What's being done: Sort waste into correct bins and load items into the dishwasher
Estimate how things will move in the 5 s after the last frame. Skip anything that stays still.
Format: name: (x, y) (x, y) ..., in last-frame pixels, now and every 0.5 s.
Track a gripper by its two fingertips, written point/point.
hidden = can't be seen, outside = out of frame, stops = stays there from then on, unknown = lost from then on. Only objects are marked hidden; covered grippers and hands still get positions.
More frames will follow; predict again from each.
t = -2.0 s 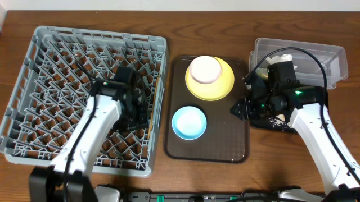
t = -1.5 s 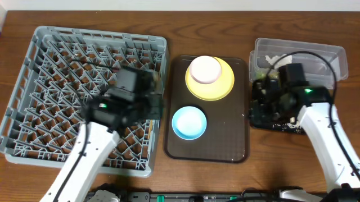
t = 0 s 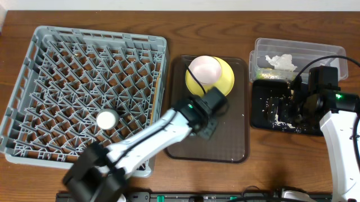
light blue bowl: hidden (153, 54) (135, 54) (133, 57) (122, 56) (114, 59) (111, 64) stops
pale pink bowl: (205, 70) (205, 70) (205, 70) (205, 70) (205, 70) (205, 70) (205, 70) (205, 70) (203, 70) (200, 70) (197, 70)
left gripper: (197, 123)/(202, 129) (162, 71)/(165, 77) (142, 51)/(144, 54) (135, 52)/(136, 54) (121, 52)/(121, 55) (114, 61)/(114, 65) (114, 60)/(110, 70) (165, 66)/(161, 82) (185, 71)/(184, 84) (194, 75)/(197, 83) (201, 79)/(207, 83)

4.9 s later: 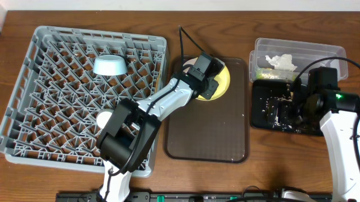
pale pink bowl: (198, 70) (191, 68) (165, 61) (138, 70) (137, 82) (136, 91) (128, 93) (122, 95) stops
left gripper: (201, 79)/(207, 83) (196, 76)/(201, 80) (171, 63)/(173, 67) (141, 60)/(141, 63) (139, 71)/(139, 74) (138, 79)/(138, 81) (124, 76)/(124, 79) (116, 70)/(110, 85) (145, 67)/(142, 84) (176, 76)/(181, 92) (200, 97)/(213, 108)

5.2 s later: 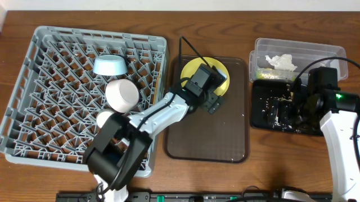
yellow plate: (205, 79) (201, 81) (193, 85) (179, 73) (162, 72) (155, 78) (153, 87) (152, 98) stops
left gripper: (201, 98)/(214, 109) (203, 100)/(209, 105) (202, 102)/(207, 105) (192, 92)/(196, 95) (173, 76)/(175, 79) (165, 69)/(165, 72) (159, 67)/(162, 73) (155, 63)/(161, 74) (150, 67)/(157, 81) (131, 99)/(134, 121) (102, 124)/(115, 145)

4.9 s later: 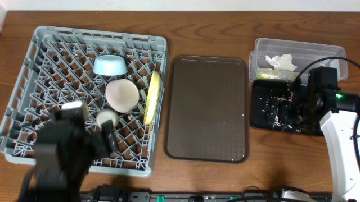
small white cup: (107, 120) (107, 120) (107, 120) (107, 120) (107, 120) (107, 119) (107, 118) (106, 117) (105, 113) stops
left gripper: (101, 123)/(114, 145) (105, 124)/(120, 144) (110, 123)/(125, 143) (111, 126)/(126, 146) (108, 136)/(126, 155) (112, 144)/(130, 162) (112, 146)/(130, 164) (108, 141)/(127, 152) (95, 127)/(117, 124) (86, 121)/(116, 115) (93, 116)/(126, 115)

